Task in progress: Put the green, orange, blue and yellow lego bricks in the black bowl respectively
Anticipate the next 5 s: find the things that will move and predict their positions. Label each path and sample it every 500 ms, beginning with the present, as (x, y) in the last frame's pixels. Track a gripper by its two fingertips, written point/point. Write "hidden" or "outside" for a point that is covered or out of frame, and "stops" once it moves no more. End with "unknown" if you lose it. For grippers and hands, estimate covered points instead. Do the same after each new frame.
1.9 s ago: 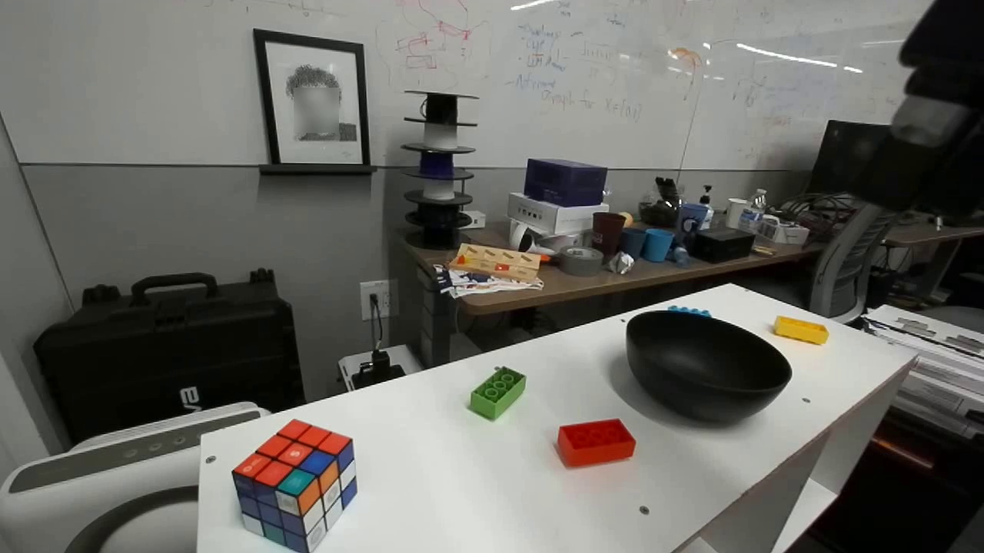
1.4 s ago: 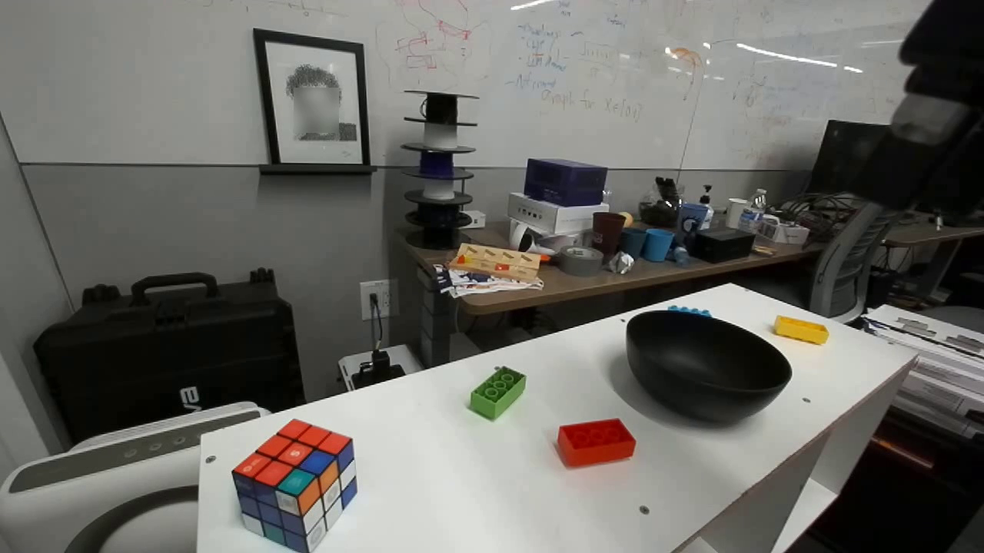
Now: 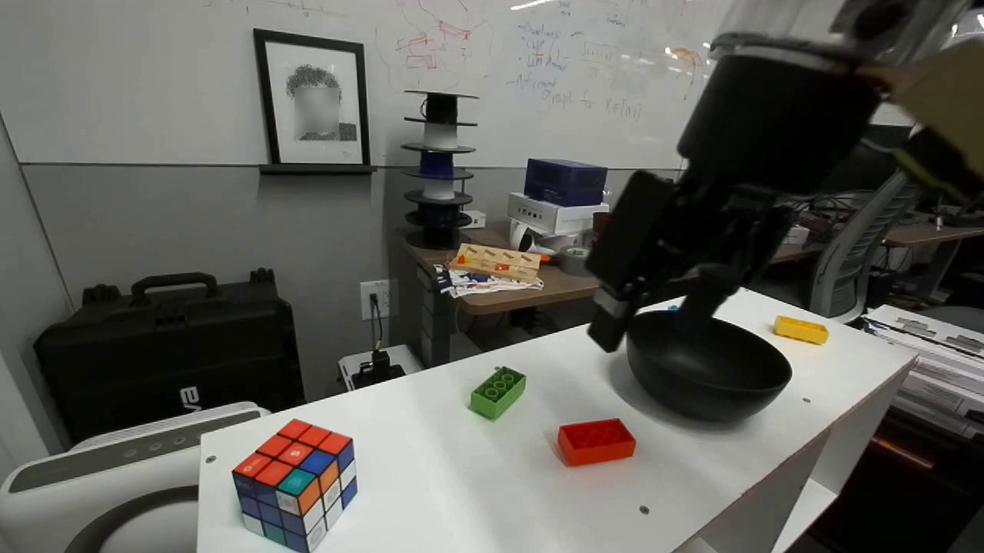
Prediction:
green lego brick: (498, 392) (498, 392) (498, 392) (498, 392) (498, 392) (498, 392) (493, 395) (485, 403) (500, 368) (579, 283) (673, 264)
gripper: (682, 329)/(606, 344) (563, 352)/(486, 354) (515, 350)/(440, 340) (520, 355)/(448, 332) (531, 388)/(458, 360) (529, 405)/(459, 379) (507, 408)/(474, 396) (497, 426)/(464, 416) (508, 391)/(471, 384) (587, 289)/(552, 282) (691, 271)/(658, 264)

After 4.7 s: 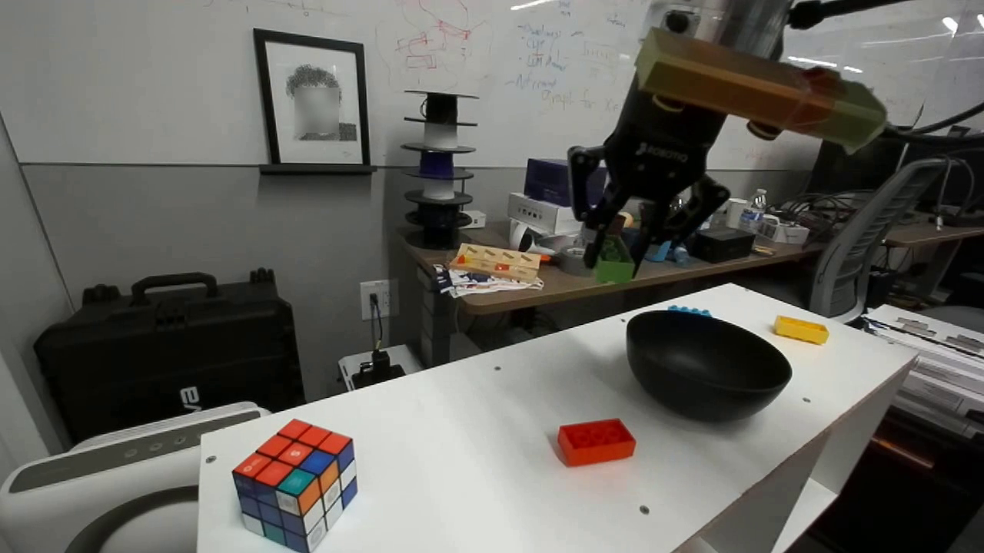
green lego brick: (613, 258) (703, 267) (696, 349) (691, 381) hidden hidden hidden hidden (692, 379) stops
gripper: (626, 273)/(591, 265) (715, 279)/(683, 273) (769, 314)/(717, 310) (746, 320)/(668, 323) (707, 398)/(626, 442) (730, 399)/(700, 464) (730, 396)/(727, 464) (729, 392)/(729, 462) (668, 376)/(697, 452) (593, 392)/(636, 463) (593, 410)/(625, 452)

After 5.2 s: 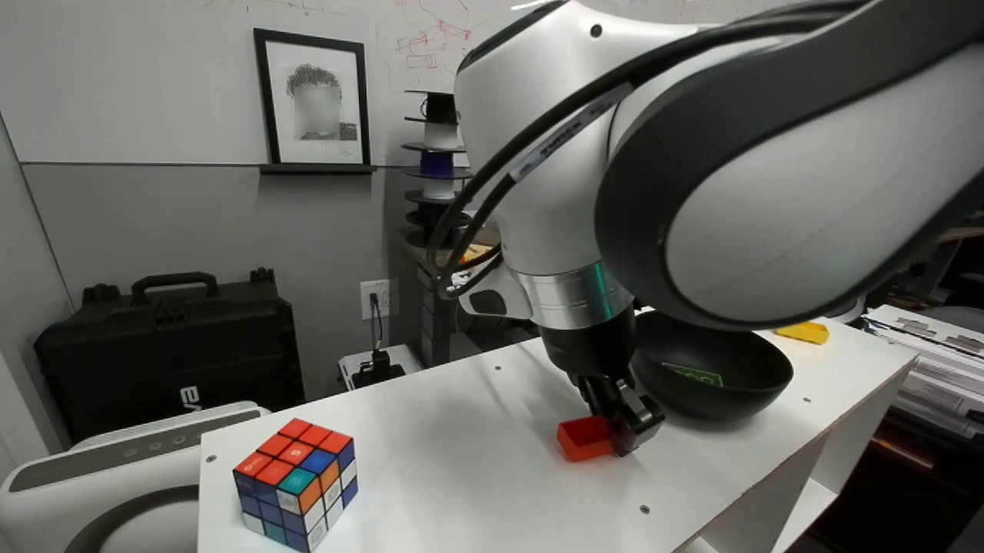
orange-red lego brick: (593, 436) (609, 372) (625, 307) (641, 264) (658, 306) (675, 349) (683, 369) stops
gripper: (603, 421)/(624, 446) (597, 420)/(617, 445) (593, 313)/(602, 336) (685, 264)/(684, 284) (755, 297)/(747, 321) (729, 283)/(705, 324) (730, 255)/(694, 289) (732, 254)/(695, 287) (752, 190)/(715, 214) (761, 189)/(747, 211) (759, 233)/(764, 258)

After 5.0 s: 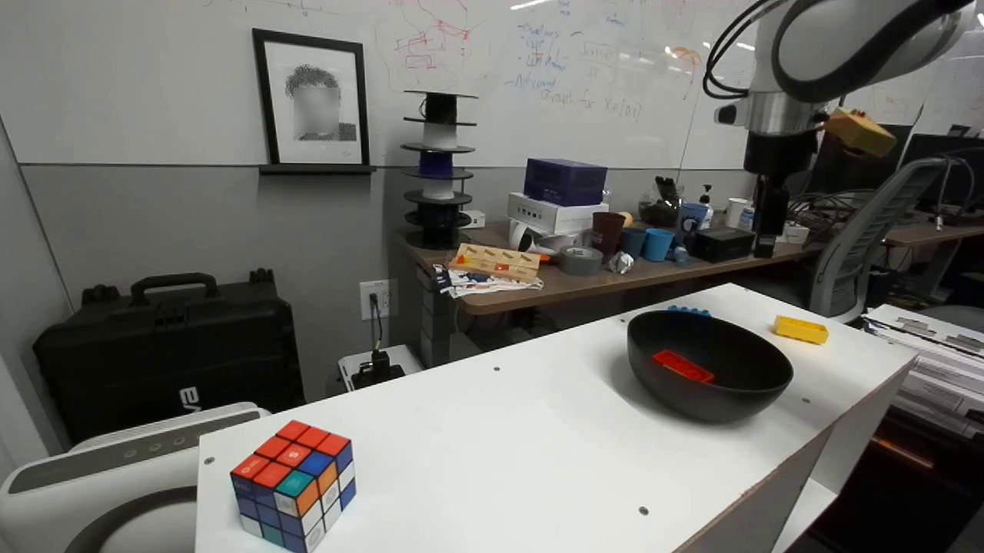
blue lego brick: (689, 315) (689, 315) (689, 315) (687, 315) (676, 309) (670, 270) (683, 288) (700, 321) (718, 355) stops
gripper: (759, 233)/(764, 258) (719, 287)/(730, 316) (691, 304)/(705, 334) (687, 318)/(695, 332) (677, 312)/(685, 325) (665, 273)/(676, 291) (704, 245)/(717, 266) (734, 284)/(746, 303) (717, 269)/(738, 308) (773, 217)/(789, 248) (869, 153)/(884, 175)

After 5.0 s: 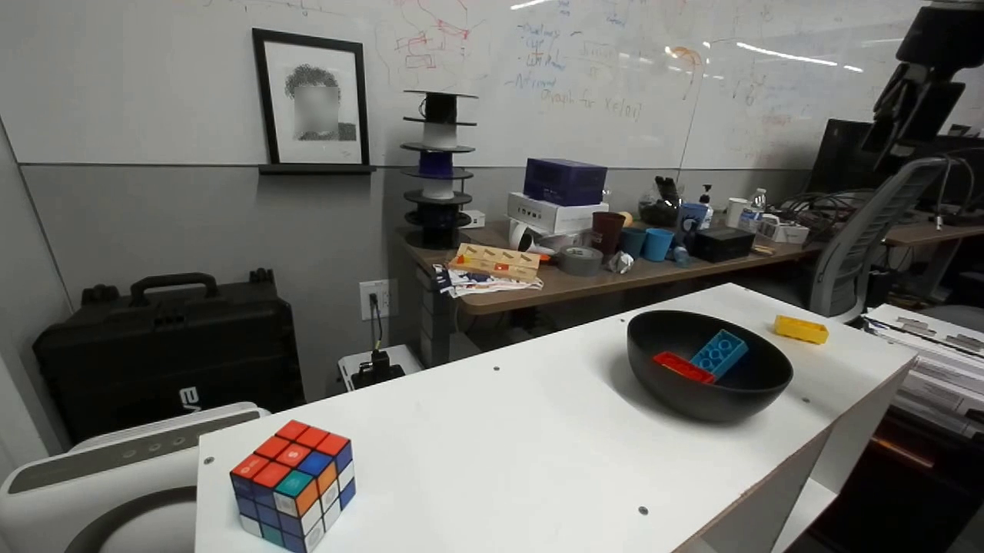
yellow lego brick: (799, 329) (799, 329) (799, 329) (799, 329) (799, 329) (796, 326) (786, 322) (772, 317) (758, 312) (726, 355) (730, 382)
gripper: (869, 153)/(884, 175) (843, 211)/(866, 231) (820, 260)/(839, 280) (807, 299)/(824, 320) (801, 320)/(819, 342) (798, 331)/(807, 341) (789, 309)/(795, 319) (783, 272)/(793, 285) (759, 304)/(777, 320) (727, 325)/(745, 344) (707, 293)/(748, 336)

